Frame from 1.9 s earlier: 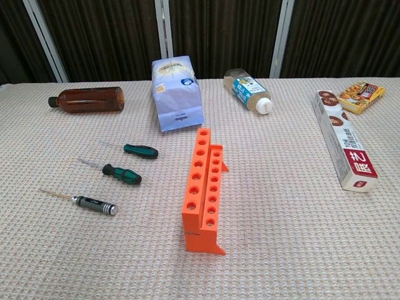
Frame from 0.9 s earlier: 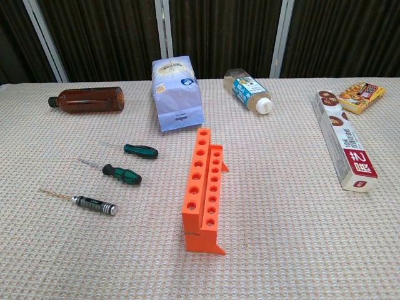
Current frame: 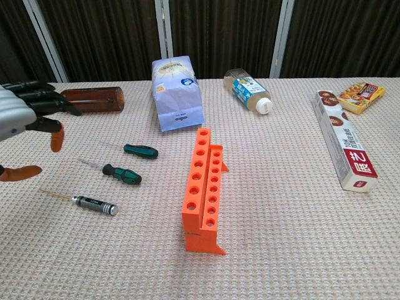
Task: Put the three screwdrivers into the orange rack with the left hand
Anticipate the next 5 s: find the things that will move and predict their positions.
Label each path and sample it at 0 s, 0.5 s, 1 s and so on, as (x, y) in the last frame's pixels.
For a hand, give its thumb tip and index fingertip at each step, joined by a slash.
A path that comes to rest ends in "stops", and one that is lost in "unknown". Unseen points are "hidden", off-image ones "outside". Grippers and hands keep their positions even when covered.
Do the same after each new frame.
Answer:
black and silver screwdriver: (85, 202) (85, 202) (85, 202) (86, 199) (87, 198) (86, 198) (87, 198) (90, 193) (107, 151) (139, 116) (175, 111)
left robot hand: (40, 169)/(56, 150) (93, 195)/(106, 181) (104, 217)/(112, 207) (102, 211)/(114, 198) (103, 211)/(114, 199) (105, 212)/(113, 201) (106, 212)/(113, 201) (111, 200)/(115, 188) (118, 143)/(123, 128) (139, 86)/(147, 74) (171, 68)/(179, 62)

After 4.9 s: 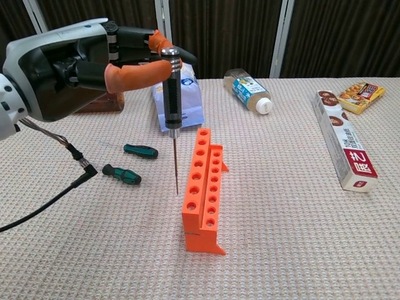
black and silver screwdriver: (173, 111) (181, 109) (194, 119) (193, 142) (193, 160) (194, 174) (193, 179) (189, 181) (191, 182) (190, 182) (202, 178)
left robot hand: (169, 68)/(177, 62) (179, 69)/(183, 59) (194, 82)/(197, 73) (193, 108)/(196, 96) (194, 130)/(197, 115) (195, 149)/(198, 133) (197, 156)/(200, 139) (198, 160)/(199, 143) (202, 163)/(203, 146) (200, 163)/(200, 147) (189, 138)/(213, 111)

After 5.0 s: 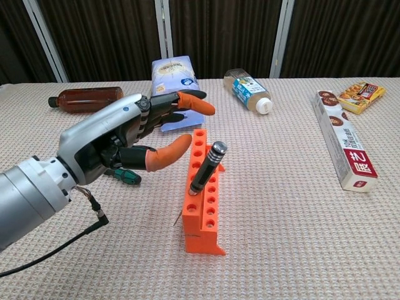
thick green and black screwdriver: (116, 172) (116, 172) (116, 172) (116, 172) (116, 172) (116, 172) (116, 172) (116, 172) (118, 170) (126, 158) (145, 114)
left robot hand: (189, 138)/(213, 111) (141, 113)/(153, 115) (112, 137)/(117, 130) (113, 163)/(125, 152) (120, 179)/(135, 162) (126, 185)/(141, 168) (128, 187)/(142, 172) (130, 186)/(141, 174) (132, 181)/(142, 172) (137, 163)/(147, 152) (145, 98)/(154, 86)

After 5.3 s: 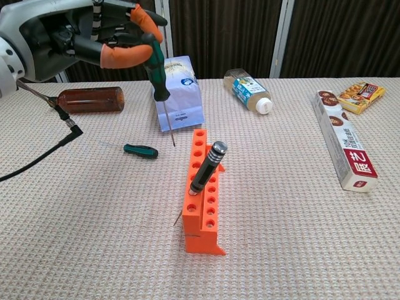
thick green and black screwdriver: (159, 81) (182, 71) (185, 88) (189, 104) (192, 125) (195, 144) (196, 156) stops
left robot hand: (150, 51)/(159, 40) (171, 29)/(185, 21) (176, 50)/(189, 42) (184, 69)/(195, 60) (191, 95)/(201, 85) (196, 119)/(205, 109) (196, 133)/(206, 115) (177, 120)/(197, 72) (126, 95)/(148, 64) (89, 149)/(104, 127) (108, 146)/(121, 132)

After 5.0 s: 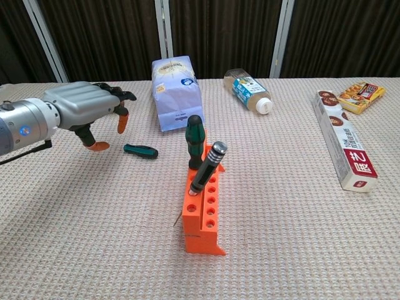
slim green and black screwdriver: (134, 149) (134, 149) (134, 149) (134, 149) (134, 149) (133, 149) (138, 128) (148, 95) (176, 71) (197, 72) (196, 82)
left robot hand: (108, 146)/(121, 132) (134, 148)/(147, 135) (146, 155)/(158, 143) (149, 159)/(159, 148) (149, 161)/(156, 152) (146, 159)/(154, 151) (150, 131)/(156, 121) (153, 87)/(158, 74) (176, 48)/(179, 36) (197, 46)/(200, 36) (195, 56)/(199, 48)

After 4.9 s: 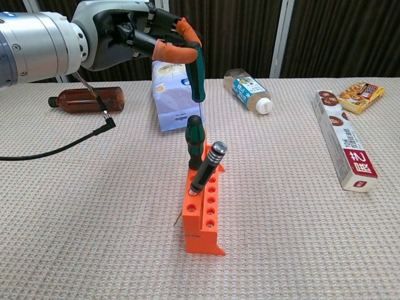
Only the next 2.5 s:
slim green and black screwdriver: (197, 81) (192, 87) (193, 102) (194, 126) stops
left robot hand: (196, 55)/(199, 46) (192, 62)/(196, 52) (193, 77)/(196, 67) (194, 105)/(197, 95) (193, 112)/(204, 65) (181, 96)/(190, 22)

